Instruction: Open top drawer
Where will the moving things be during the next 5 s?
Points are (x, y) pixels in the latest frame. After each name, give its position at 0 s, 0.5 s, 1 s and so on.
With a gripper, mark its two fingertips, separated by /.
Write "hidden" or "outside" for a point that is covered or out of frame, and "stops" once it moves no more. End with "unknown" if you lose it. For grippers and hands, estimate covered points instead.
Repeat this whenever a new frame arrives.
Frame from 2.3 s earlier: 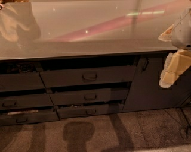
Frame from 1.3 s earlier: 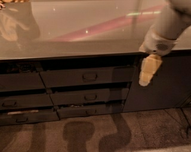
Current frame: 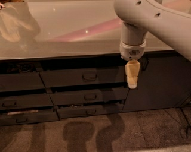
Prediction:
robot gripper with yellow fingers: (132, 87)/(122, 57) (134, 89)/(125, 57) (135, 90)/(127, 57) (137, 94)/(130, 58) (141, 101)/(132, 60) (138, 102)/(130, 60) (137, 101)/(129, 61) (135, 99)/(128, 61) (134, 96)/(126, 61) (132, 92)/(124, 61) (132, 91)/(125, 61)

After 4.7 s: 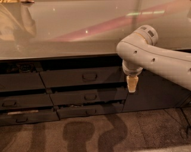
robot gripper with yellow fingers: (132, 91)/(124, 61) (132, 92)/(125, 60) (131, 92)/(123, 59) (131, 93)/(122, 61) (132, 92)/(124, 64) (132, 91)/(123, 64) (132, 92)/(123, 64) (133, 94)/(122, 65) (132, 95)/(121, 66) (133, 93)/(122, 65) (134, 90)/(123, 63)

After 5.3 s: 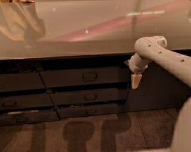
robot gripper with yellow fingers: (134, 88)/(124, 62) (135, 87)/(126, 63) (134, 87)/(127, 63) (131, 84)/(127, 63) (129, 78)/(127, 63) (128, 76)/(127, 63) (128, 75)/(127, 64) (128, 75)/(127, 63) (129, 74)/(127, 63) (130, 73)/(129, 64) (132, 72)/(130, 65)

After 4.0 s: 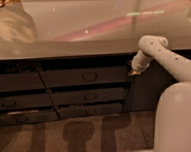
dark gray drawer with metal handle: (88, 76) (88, 76) (88, 76) (88, 77) (88, 79) (88, 79) (88, 79) (88, 80) stops
robot gripper with yellow fingers: (129, 74)/(127, 63) (130, 73)/(129, 64) (132, 72)/(130, 65) (132, 71)/(131, 66) (133, 73)/(132, 69) (133, 73)/(132, 69) (133, 73)/(132, 69) (134, 74)/(132, 70) (134, 75)/(132, 71) (134, 76)/(133, 71) (135, 76)/(133, 72)

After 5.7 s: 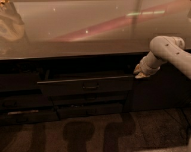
robot gripper with yellow fingers: (135, 77)/(134, 73) (139, 83)/(138, 79) (143, 89)/(142, 85) (145, 92)/(144, 89) (145, 92)/(144, 89) (143, 91)/(141, 83) (141, 89)/(137, 77) (138, 84)/(136, 79) (135, 81)/(134, 78) (132, 79)/(131, 76) (128, 77)/(127, 74)

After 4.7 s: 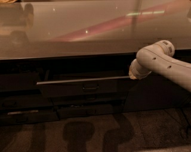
robot gripper with yellow fingers: (130, 78)/(129, 75) (126, 77)/(125, 74) (127, 77)/(126, 74) (128, 77)/(127, 74) (128, 74)/(127, 71) (123, 69)/(122, 66) (122, 70)/(121, 67) (122, 74)/(121, 71) (122, 77)/(121, 75) (123, 78)/(122, 75) (125, 87)/(124, 83)

